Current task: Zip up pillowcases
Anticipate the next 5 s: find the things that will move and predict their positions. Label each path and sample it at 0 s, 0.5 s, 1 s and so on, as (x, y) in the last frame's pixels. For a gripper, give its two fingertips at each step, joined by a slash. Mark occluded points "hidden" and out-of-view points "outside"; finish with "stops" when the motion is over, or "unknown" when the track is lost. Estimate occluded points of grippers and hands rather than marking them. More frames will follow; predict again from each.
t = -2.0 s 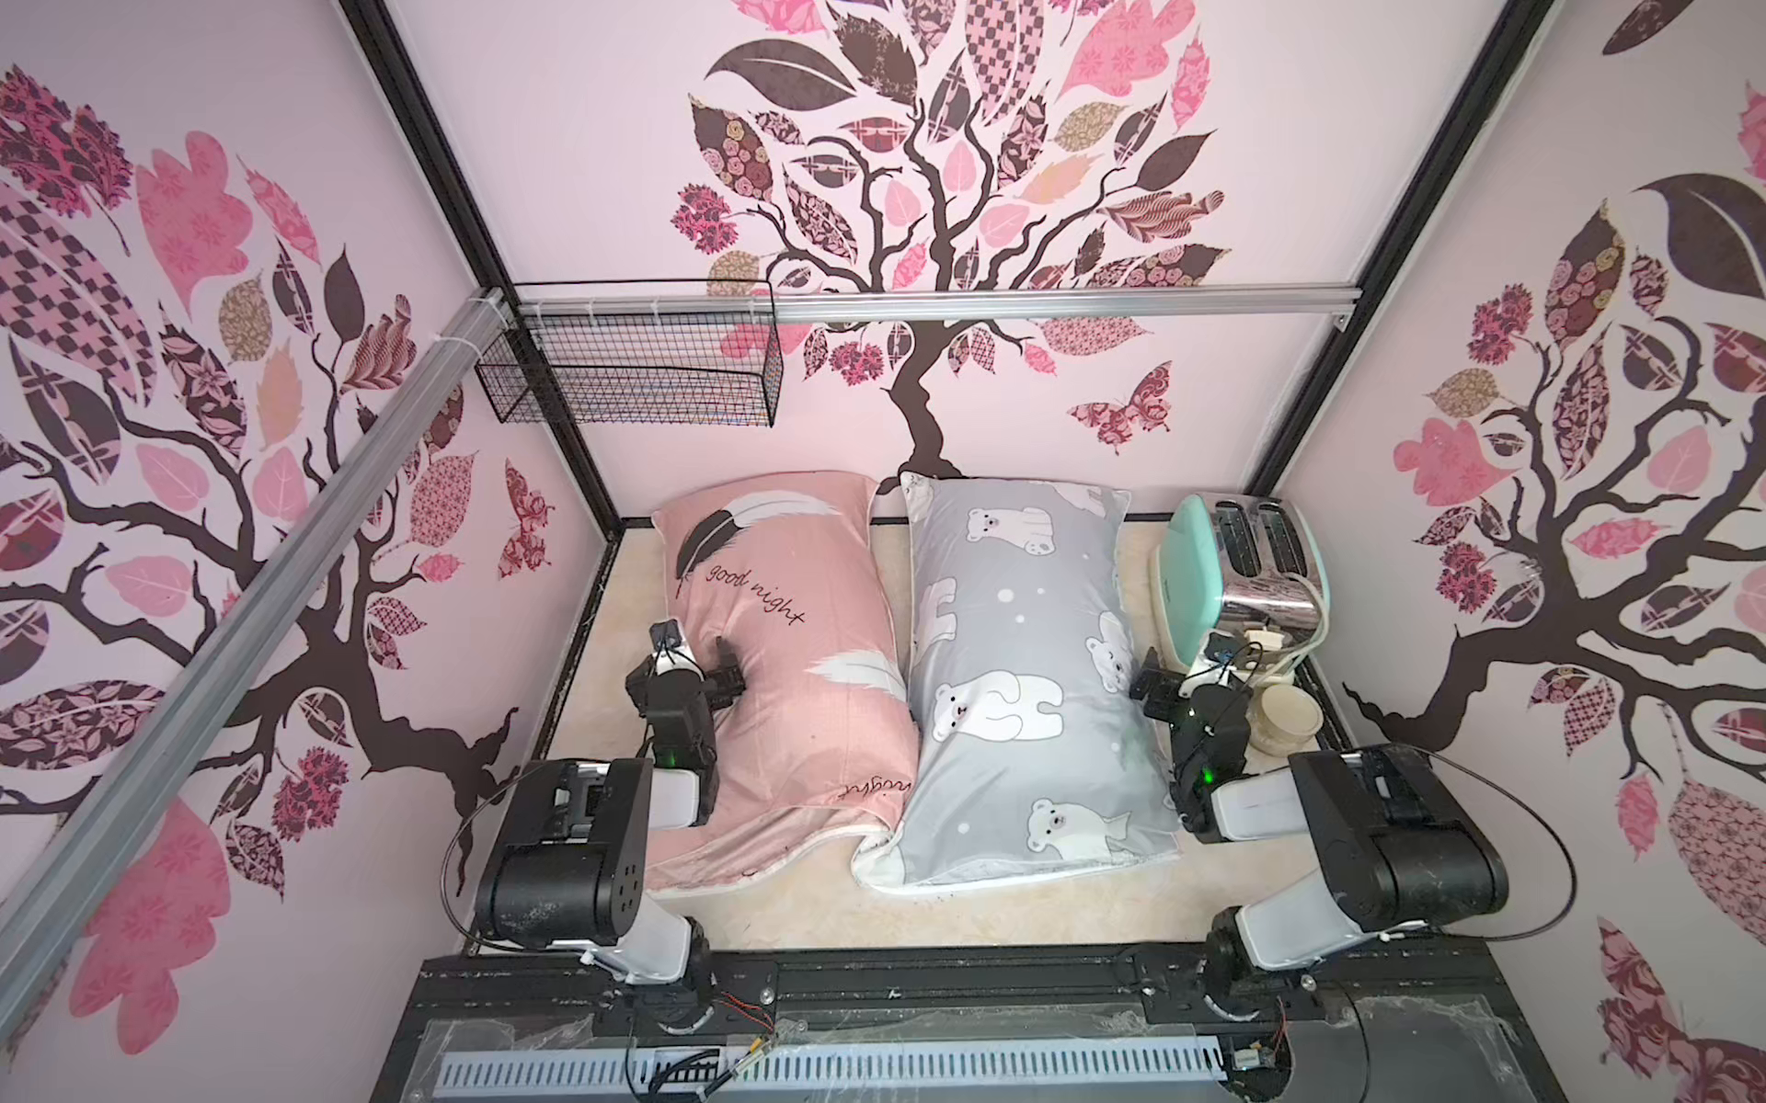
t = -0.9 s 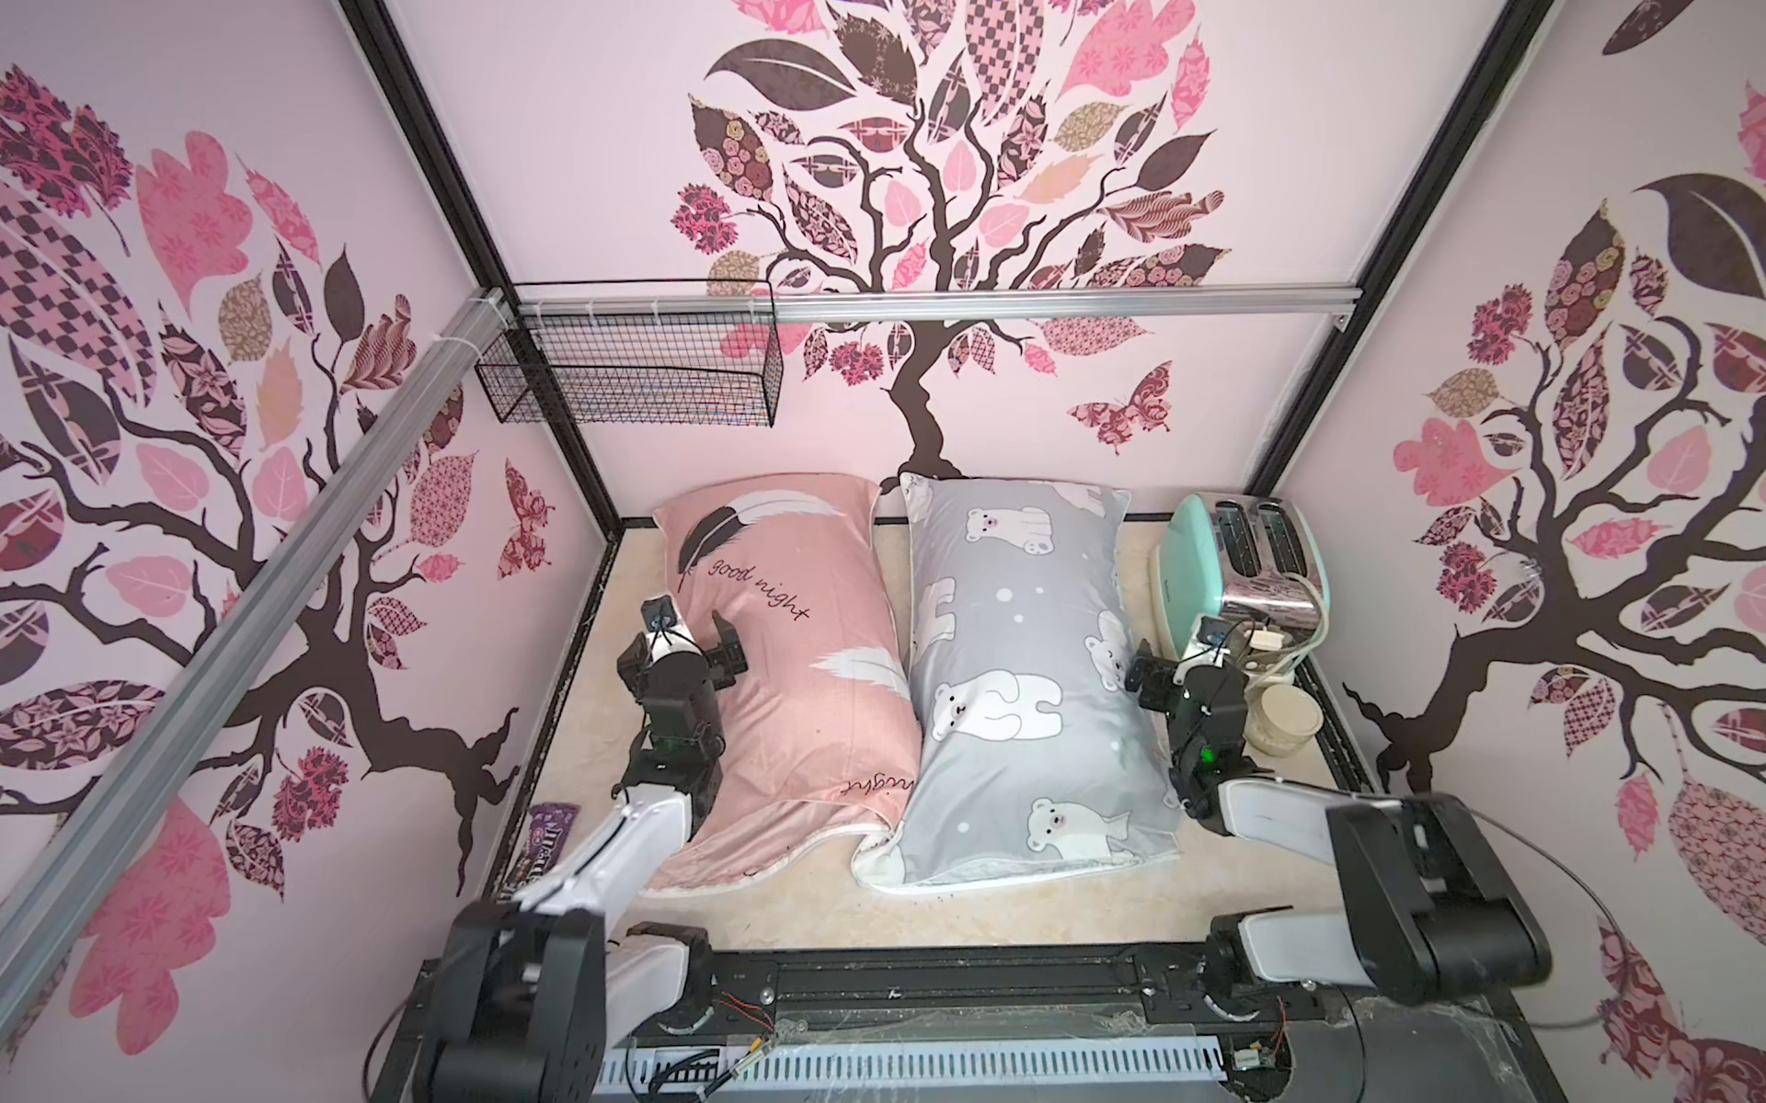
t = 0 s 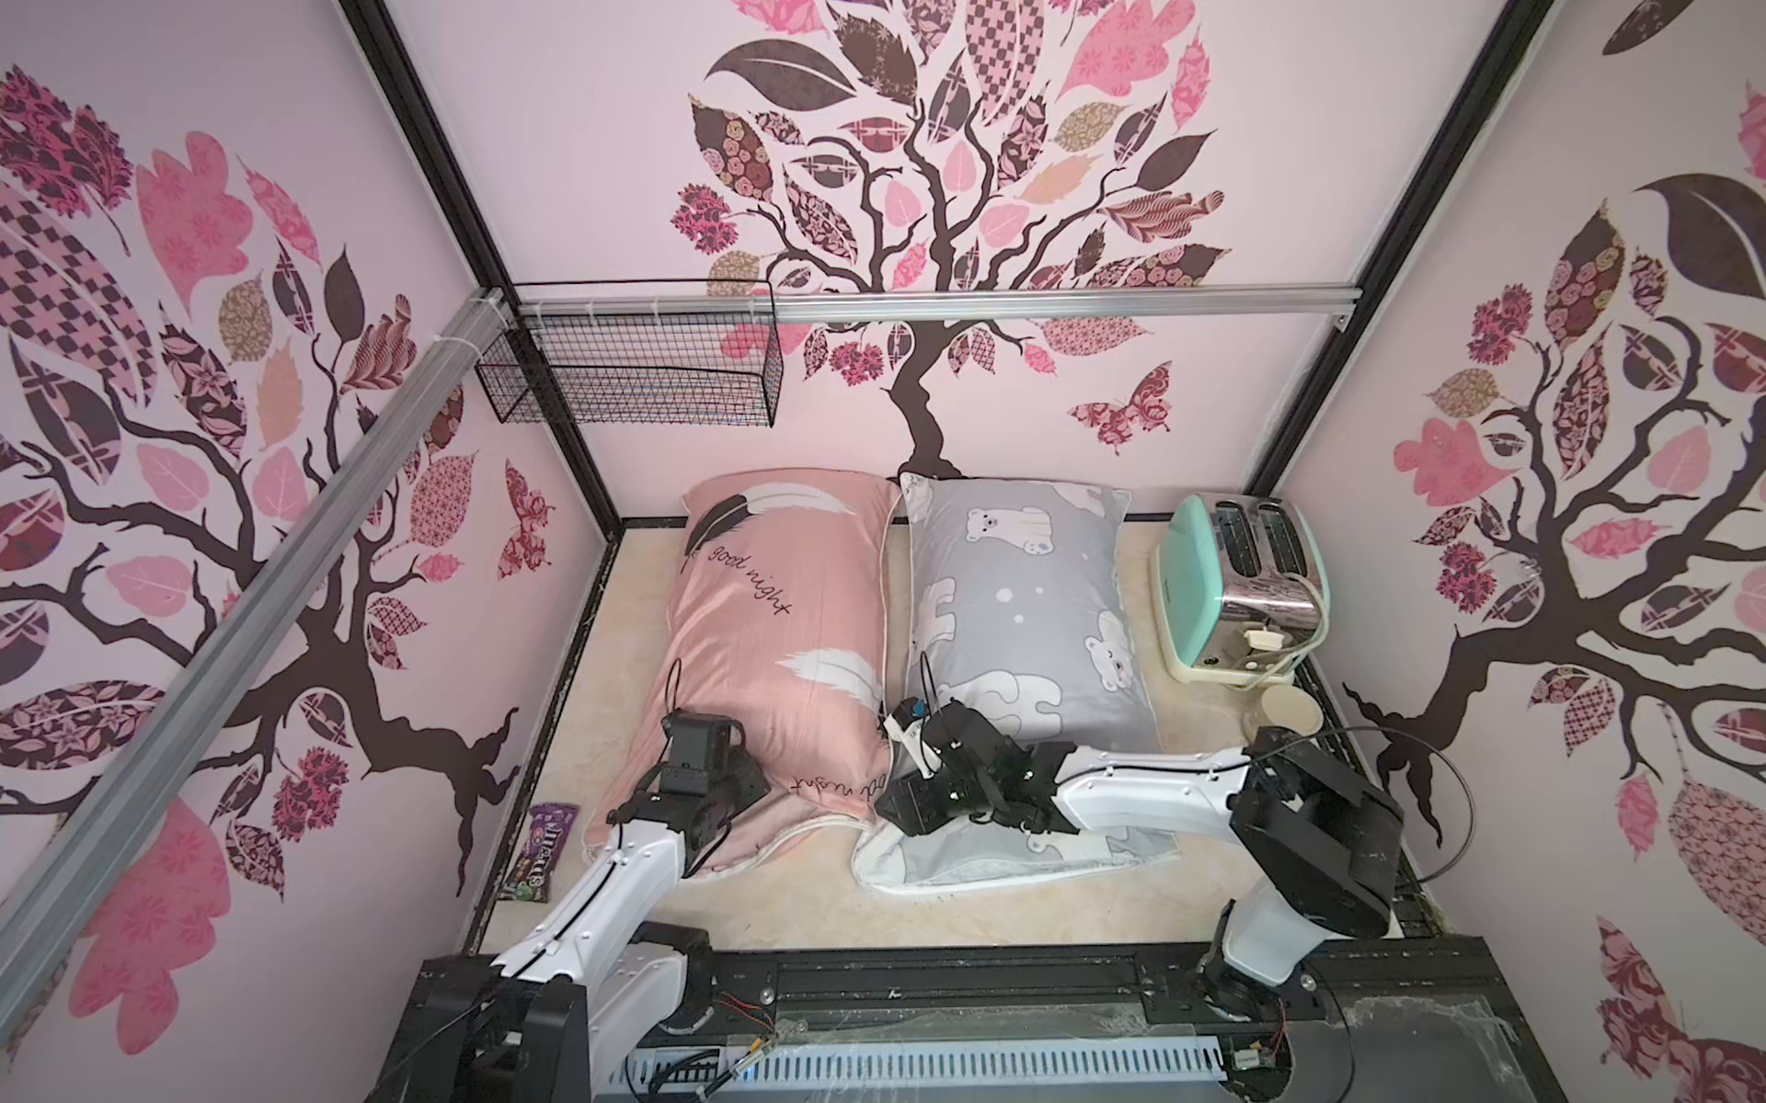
robot's left gripper: (727, 787)/(756, 767) (732, 786)/(758, 766) (742, 783)/(763, 764) (723, 765)/(766, 739) (825, 821)/(854, 807) (858, 813)/(875, 799) (856, 815)/(872, 803) (884, 813)/(902, 807) (904, 824)/(914, 822) stops
robot's right gripper: (872, 802)/(895, 787) (897, 799)/(912, 791) (842, 804)/(864, 793) (855, 799)/(869, 789) (872, 816)/(884, 810) (883, 824)/(894, 821) (890, 827)/(892, 827) (905, 809)/(905, 809) stops

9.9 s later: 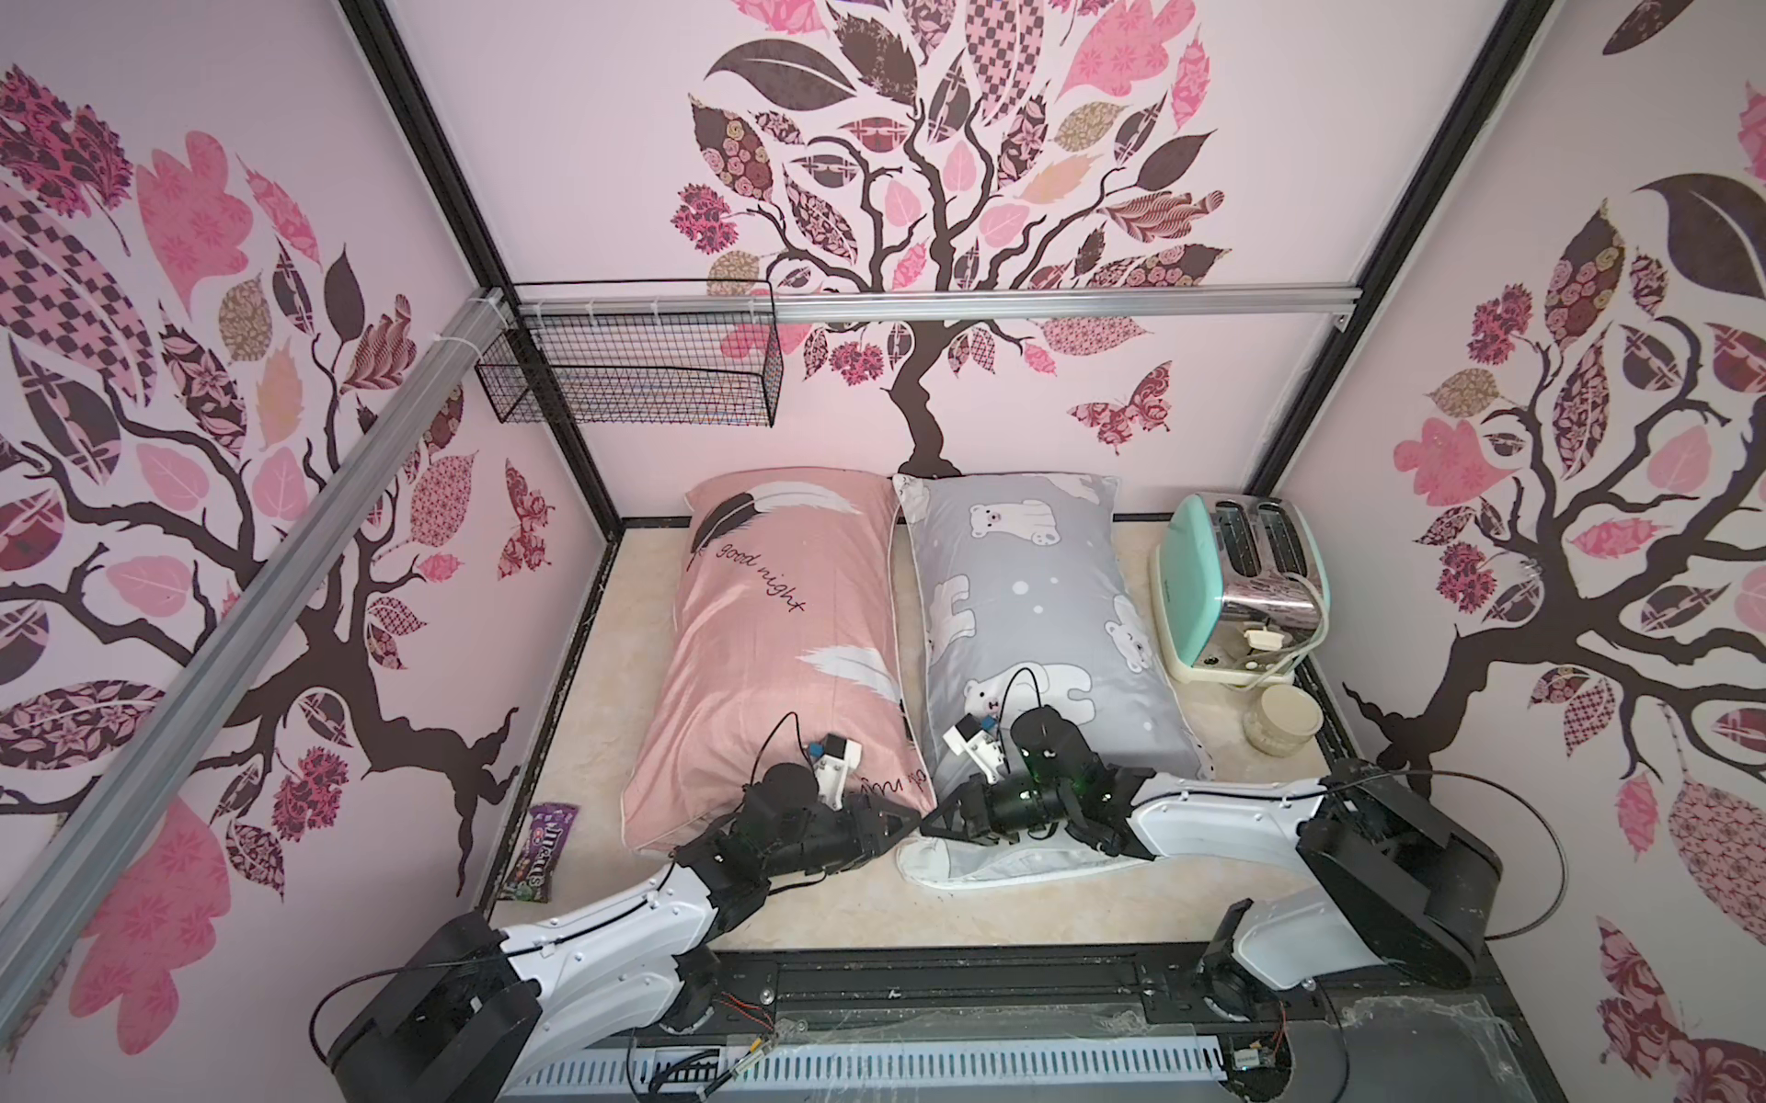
robot's left gripper: (911, 827)/(921, 821) (913, 827)/(919, 823) (913, 828)/(920, 824) (913, 827)/(916, 826) (912, 827)/(912, 826) (909, 831)/(916, 828) (899, 811)/(911, 805) (903, 812)/(915, 806) (903, 813)/(911, 809) (906, 814)/(906, 814) (877, 805)/(878, 805)
robot's right gripper: (918, 827)/(918, 827) (918, 826)/(918, 826) (918, 825)/(918, 825) (918, 824)/(918, 824) (917, 822)/(917, 822) (916, 809)/(916, 809) (913, 809)/(914, 809) (909, 808)/(909, 808) (909, 810)/(910, 810) (910, 810)/(910, 811) (923, 787)/(923, 787)

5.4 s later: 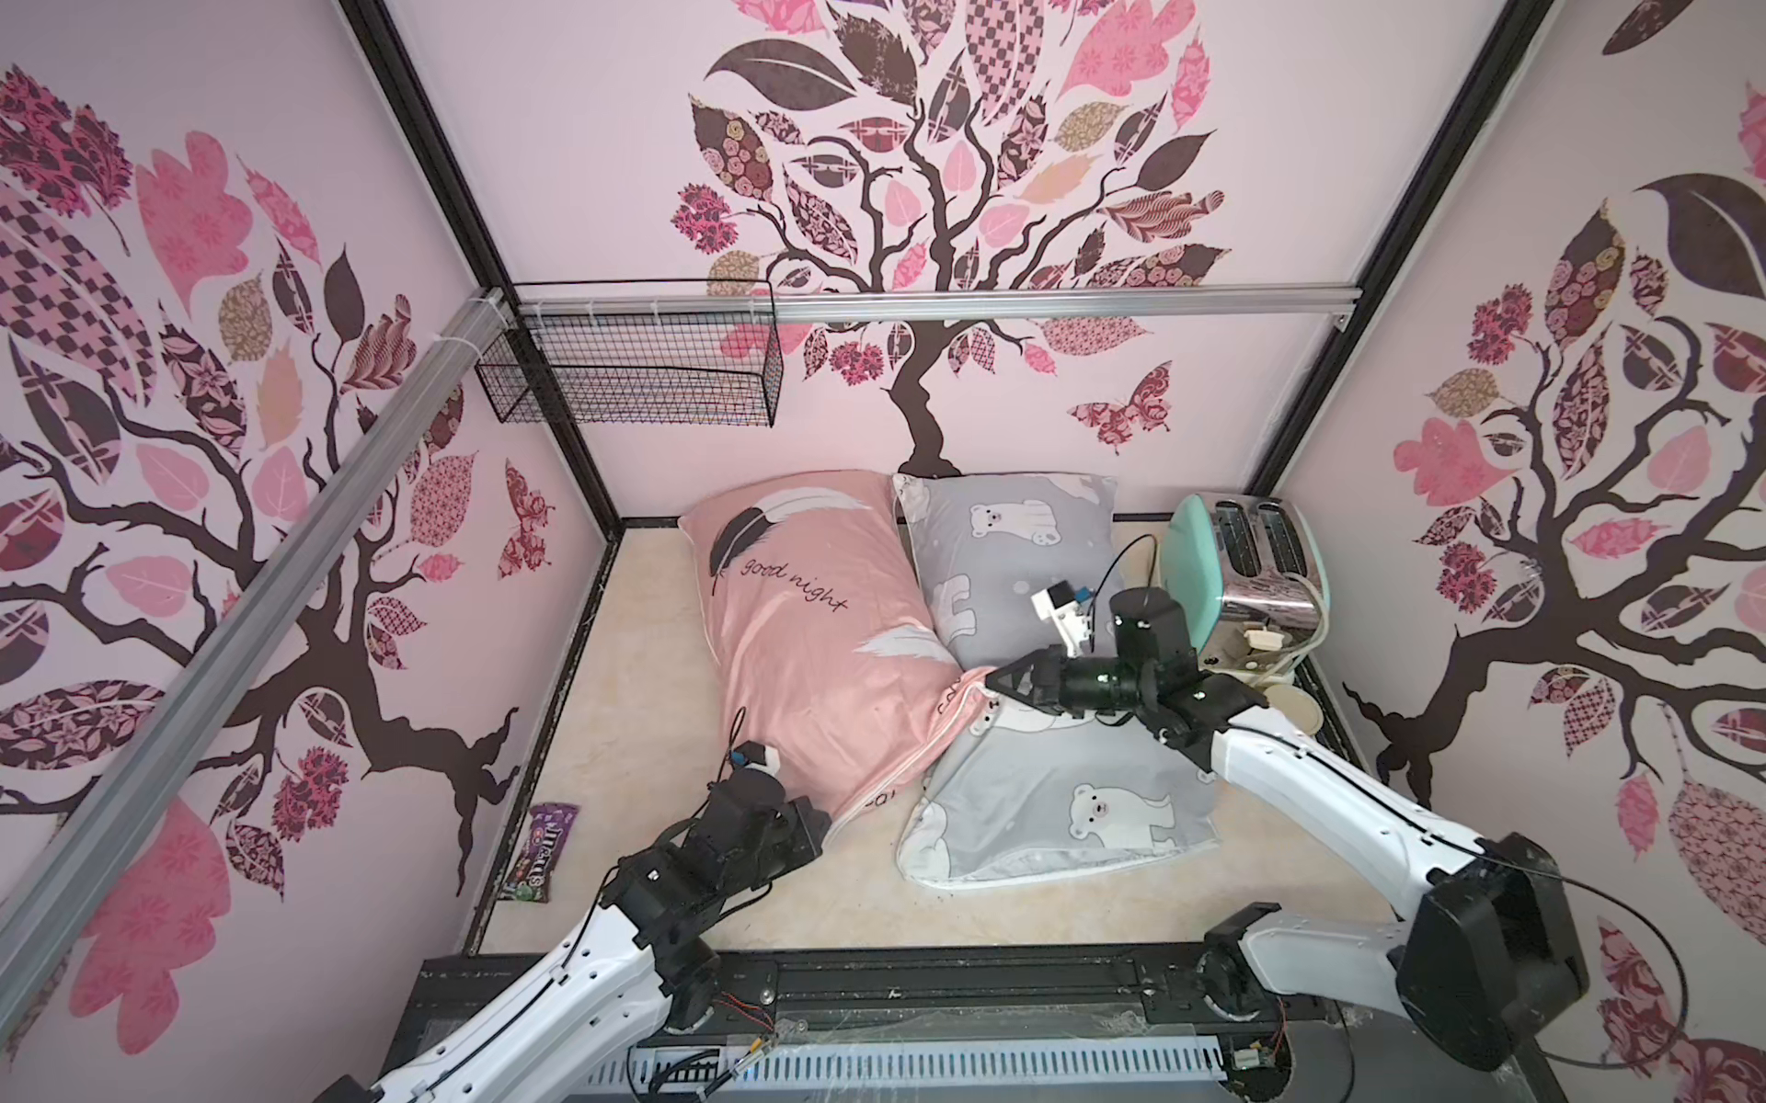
pink pillow with pillowcase: (825, 645) (835, 647) (842, 657) (824, 651) (793, 643) (790, 639) (791, 637) (788, 637) (785, 637) (779, 637) (761, 651)
grey bear-print pillow with pillowcase: (1043, 681) (1049, 684) (1049, 684) (1049, 684) (1008, 671) (998, 661) stops
robot's left gripper: (826, 822)/(826, 822) (800, 857)/(800, 857) (789, 790)/(835, 778) (839, 765)/(883, 764) (851, 709)/(898, 710) (914, 684)/(949, 680) (902, 678)/(934, 674) (896, 674)/(924, 670) (896, 672)/(923, 668) (894, 670)/(923, 666) (821, 661)/(874, 655)
robot's right gripper: (986, 679)/(987, 679) (1011, 650)/(1011, 650) (980, 724)/(1022, 722) (1113, 718)/(1179, 733) (995, 752)/(1037, 751) (1058, 736)/(1110, 743) (1046, 761)/(1090, 764) (1042, 746)/(1087, 746) (1046, 758)/(1067, 759) (1058, 777)/(1061, 778) (1043, 776)/(1045, 775)

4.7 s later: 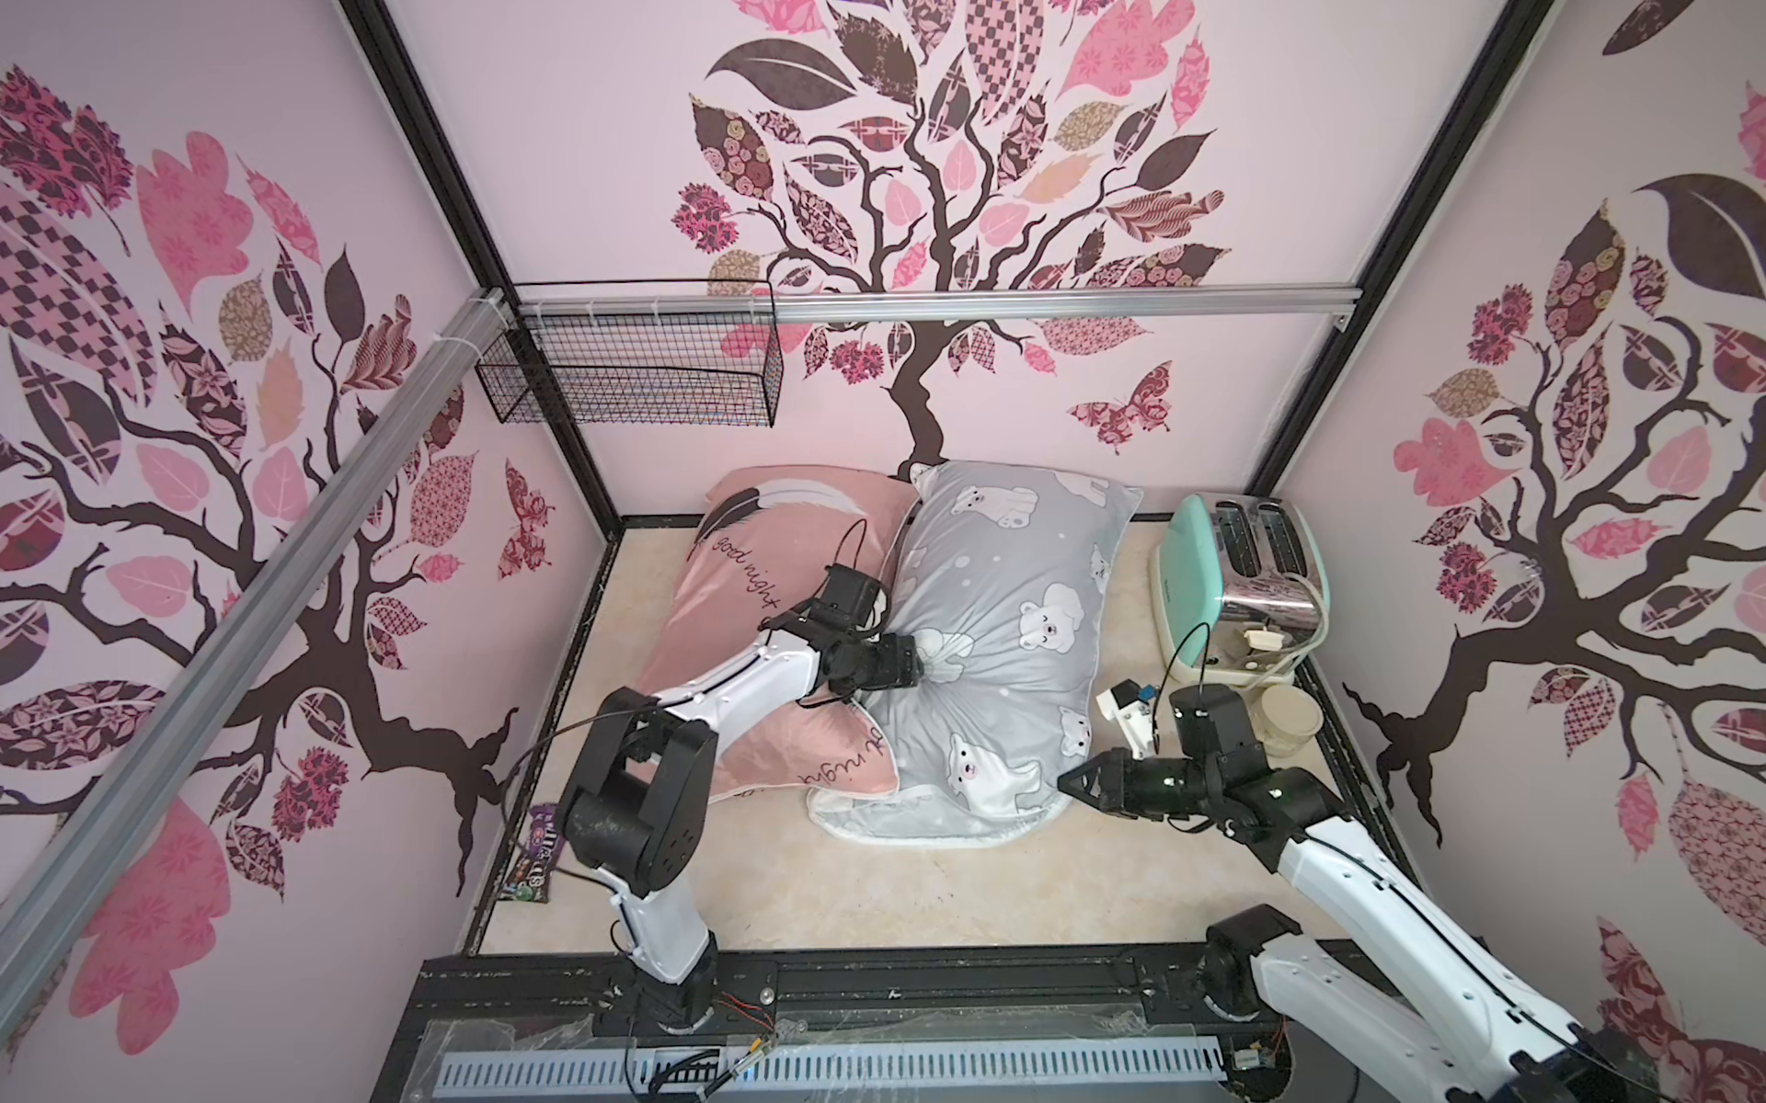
robot's left gripper: (868, 671)/(915, 665) (879, 712)/(917, 713) (1018, 802)/(1034, 800) (1020, 809)/(1028, 806) (1018, 801)/(1034, 787) (1021, 801)/(1035, 785) (1020, 805)/(1031, 793) (1019, 804)/(1026, 797) (1019, 803)/(1021, 800) (1016, 803)/(1016, 802) (949, 804)/(949, 803)
robot's right gripper: (1056, 780)/(1057, 780) (1044, 778)/(1045, 778) (1034, 777)/(1035, 777) (1038, 776)/(1039, 776) (1035, 782)/(1036, 782) (1030, 778)/(1031, 778) (1029, 778)/(1030, 779) (1031, 782)/(1032, 783) (1031, 783)/(1032, 783) (1037, 780)/(1038, 780) (1088, 725)/(1089, 725)

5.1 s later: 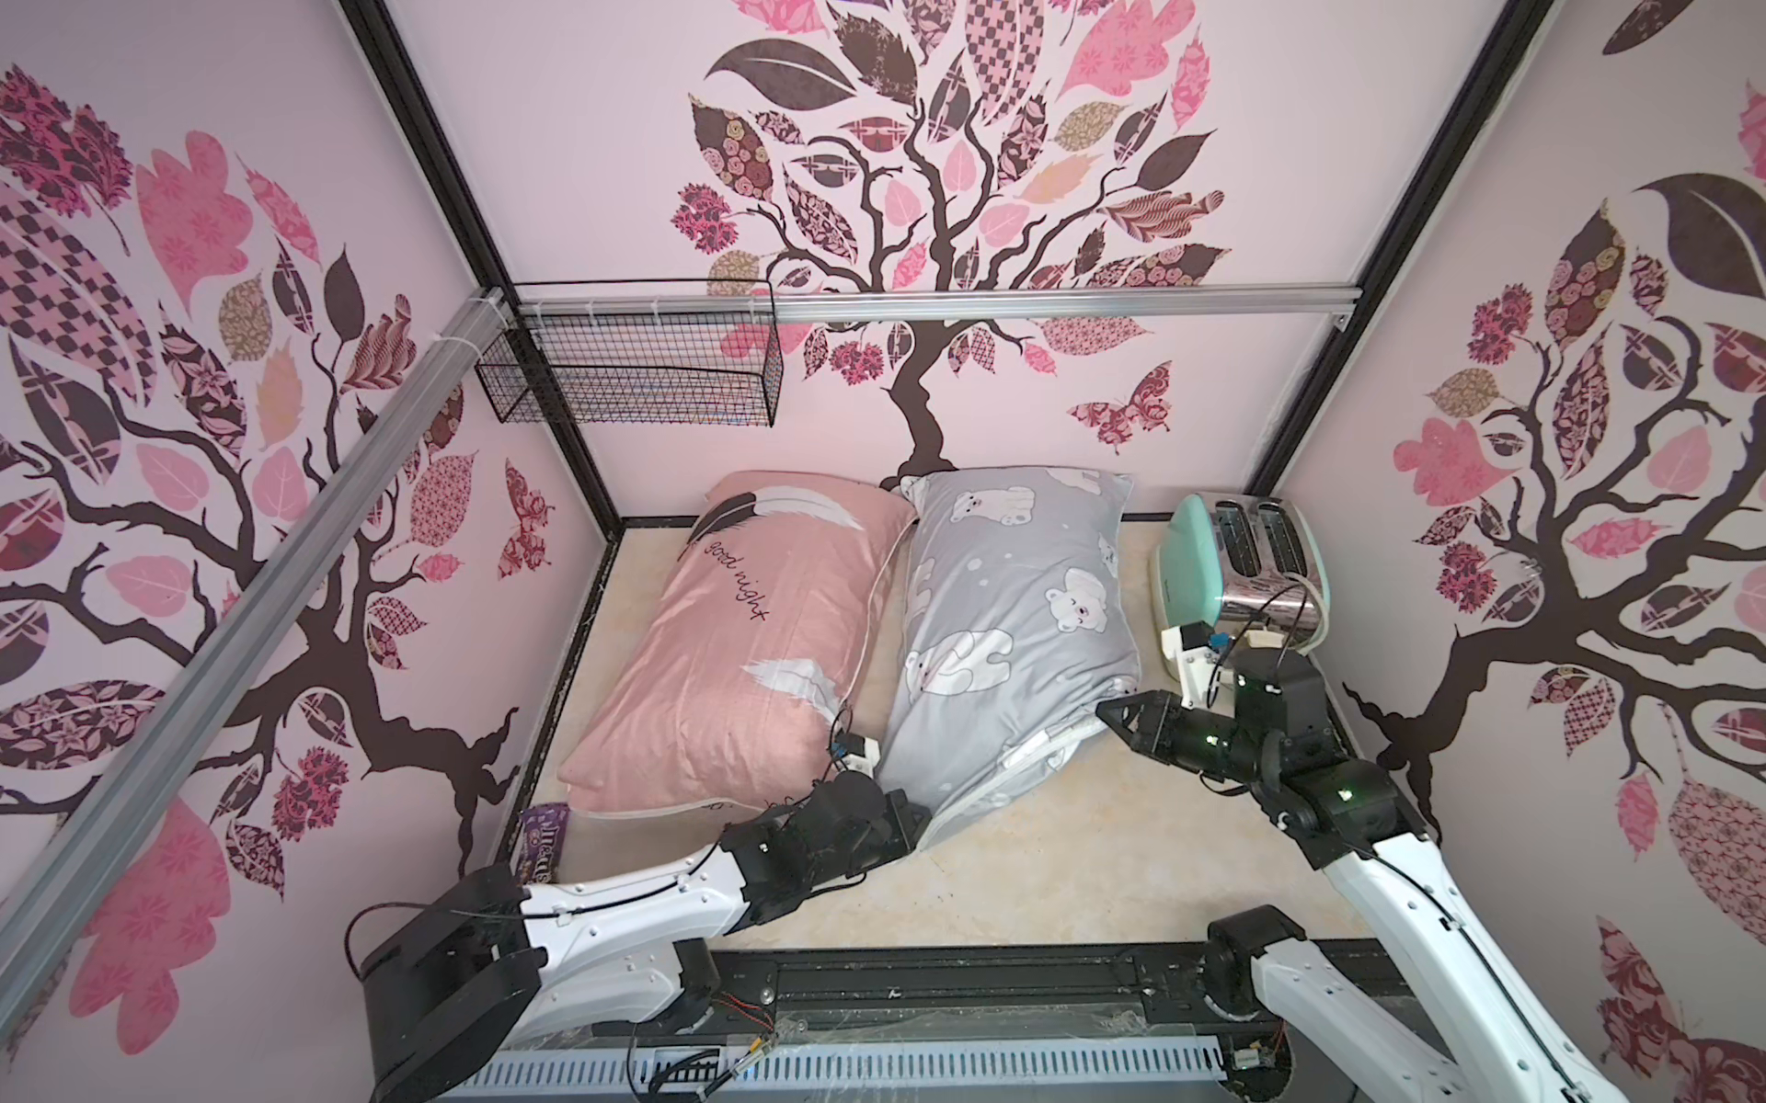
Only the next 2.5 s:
robot's left gripper: (926, 817)/(926, 816) (865, 847)/(866, 847) (783, 705)/(844, 697) (635, 694)/(705, 673) (655, 655)/(720, 640) (658, 649)/(723, 636)
robot's right gripper: (1098, 708)/(1099, 708) (1099, 689)/(1104, 691) (1107, 670)/(1174, 675) (1102, 666)/(1169, 659) (1136, 649)/(1201, 653) (1132, 647)/(1197, 650)

